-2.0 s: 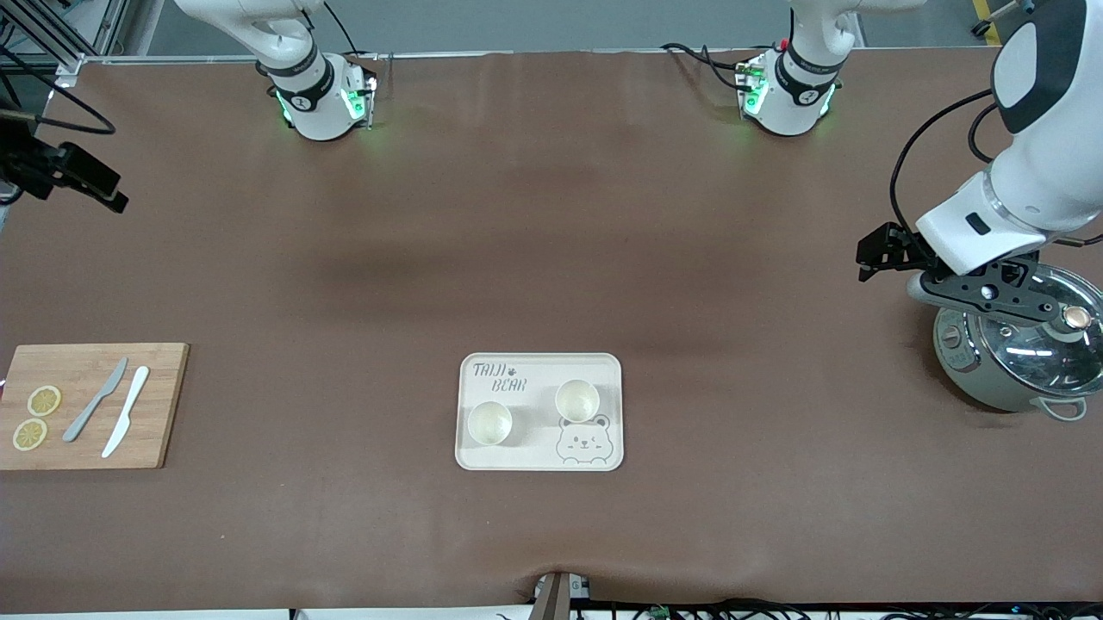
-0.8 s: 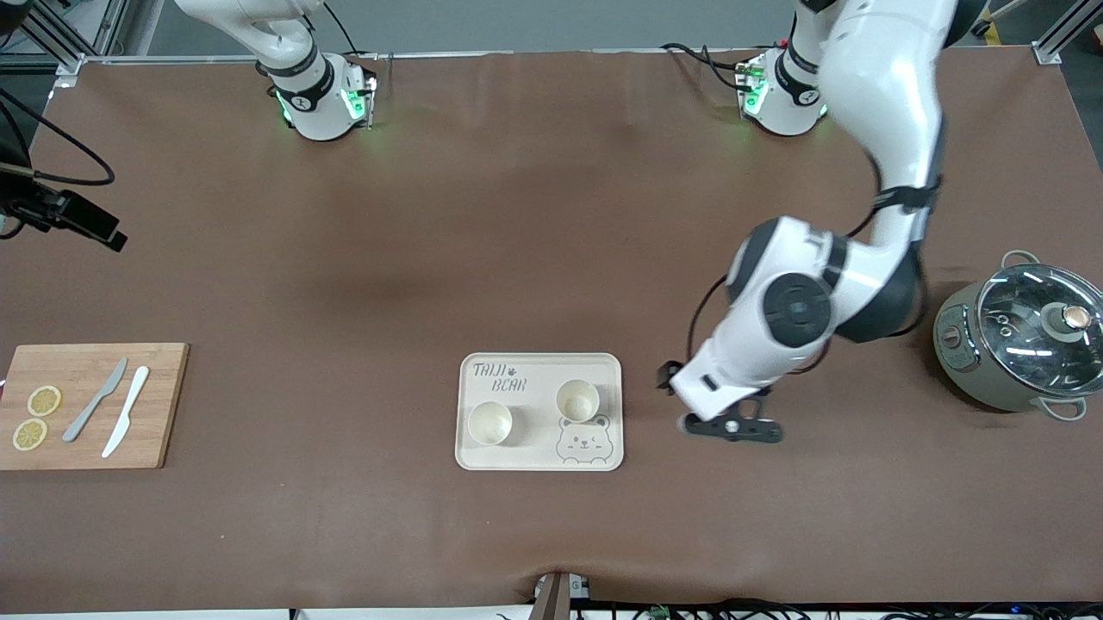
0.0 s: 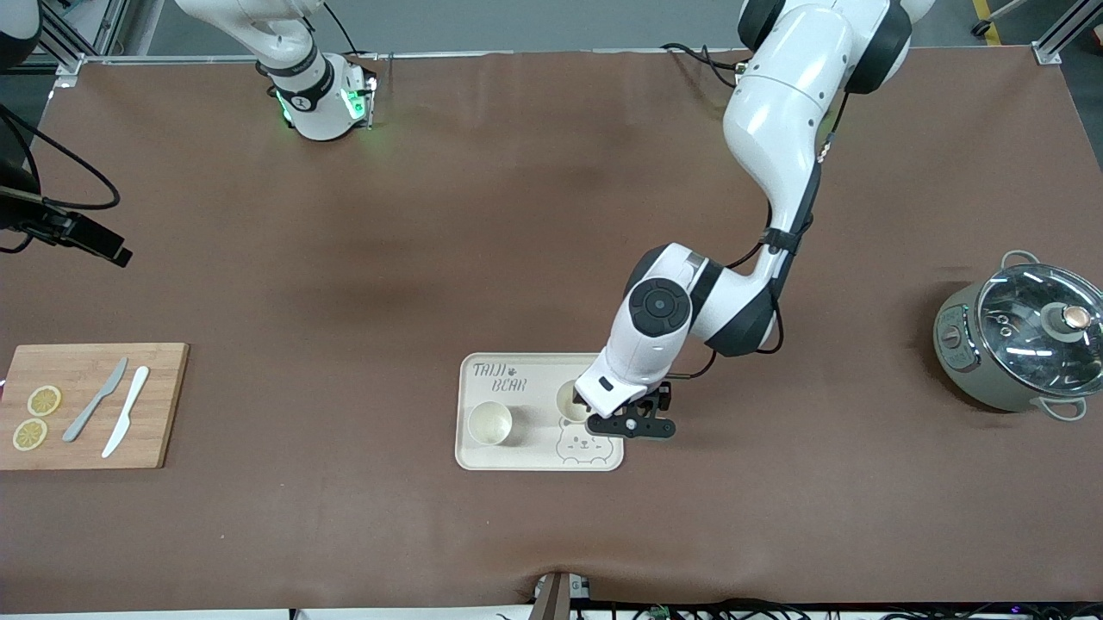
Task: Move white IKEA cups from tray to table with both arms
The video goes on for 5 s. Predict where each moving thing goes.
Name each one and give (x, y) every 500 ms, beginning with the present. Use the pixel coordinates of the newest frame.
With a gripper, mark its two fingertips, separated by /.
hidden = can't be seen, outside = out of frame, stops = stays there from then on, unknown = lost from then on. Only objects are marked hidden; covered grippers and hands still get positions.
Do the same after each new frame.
white cup: (577, 401) (577, 401) hidden hidden (576, 403) (656, 393) (785, 377) (818, 359) (842, 348) (838, 354) (835, 361)
robot's left gripper: (590, 406)/(640, 410) (579, 406)/(629, 409) (570, 408)/(617, 409) (578, 408)/(593, 406) (588, 406)/(589, 405) (676, 395)/(678, 395) (813, 385)/(815, 386) (845, 365)/(847, 366) (856, 358)/(858, 359) (847, 373)/(849, 374) (834, 374)/(850, 380)
robot's right gripper: (63, 241)/(126, 260) (162, 269)/(213, 296) (309, 334)/(352, 368) (378, 385)/(420, 419) (415, 398)/(456, 428) (425, 412)/(465, 439) (445, 405)/(486, 430) (451, 401)/(493, 423) (453, 405)/(494, 427) (454, 410)/(494, 431) (464, 424)/(473, 429)

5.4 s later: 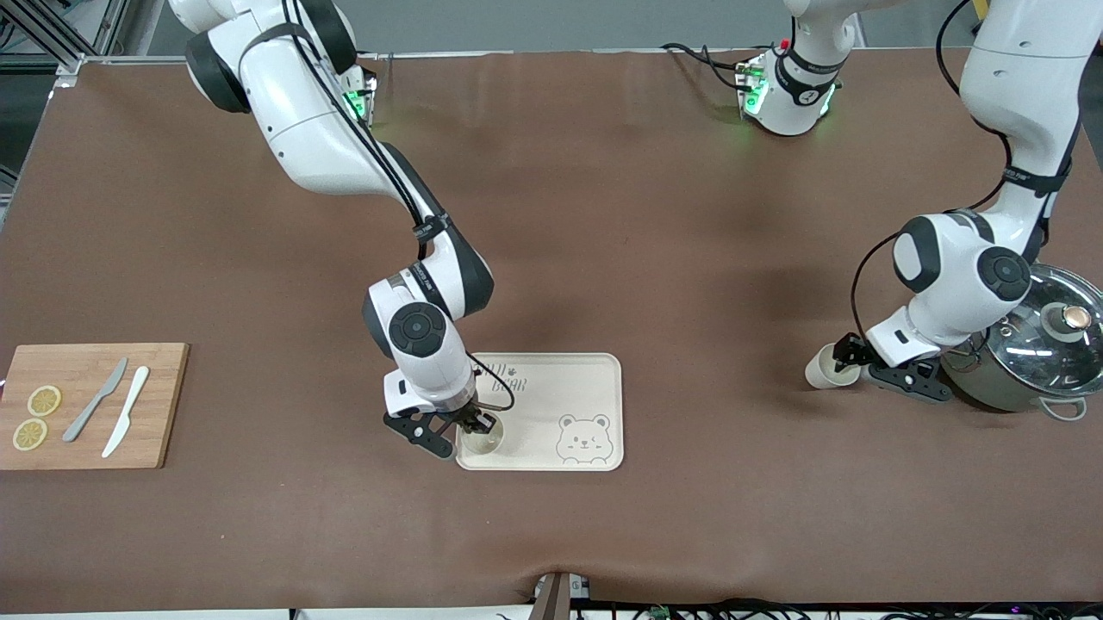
white cup: (481, 432) (451, 426) (378, 394) (273, 342) (213, 325) (223, 345) (250, 369) (275, 387) (284, 392) stops
robot's left gripper: (840, 369)/(880, 383) (873, 353)/(926, 371) (871, 385)/(930, 397) (818, 414)/(876, 417) (753, 403)/(810, 399) (838, 358)/(905, 364) (862, 300)/(935, 311) (884, 273)/(956, 286) (874, 272)/(944, 286) (872, 278)/(942, 292) (852, 301)/(920, 315)
robot's right gripper: (468, 427)/(470, 428) (457, 427)/(459, 429) (363, 396)/(366, 397) (251, 328)/(253, 329) (174, 321)/(177, 321) (204, 350)/(206, 350) (232, 374)/(234, 374) (255, 390)/(257, 390) (265, 395)/(268, 395) (262, 395)/(272, 396) (228, 389)/(268, 390)

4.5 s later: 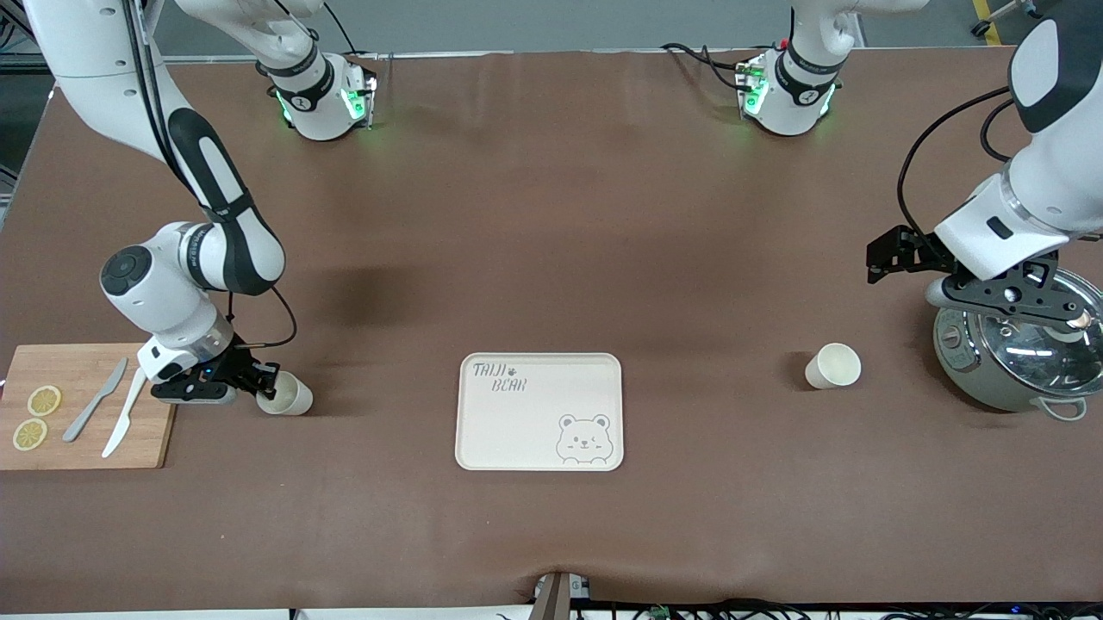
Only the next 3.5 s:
robot's left gripper: (872, 278)/(942, 292) (852, 302)/(919, 316) (852, 310)/(920, 325) stops
robot's right gripper: (262, 395)/(272, 396) (227, 389)/(268, 390) (123, 322)/(170, 325) (48, 239)/(106, 248) (121, 263)/(184, 276) (103, 261)/(166, 276) (67, 218)/(137, 234) (64, 228)/(133, 246)

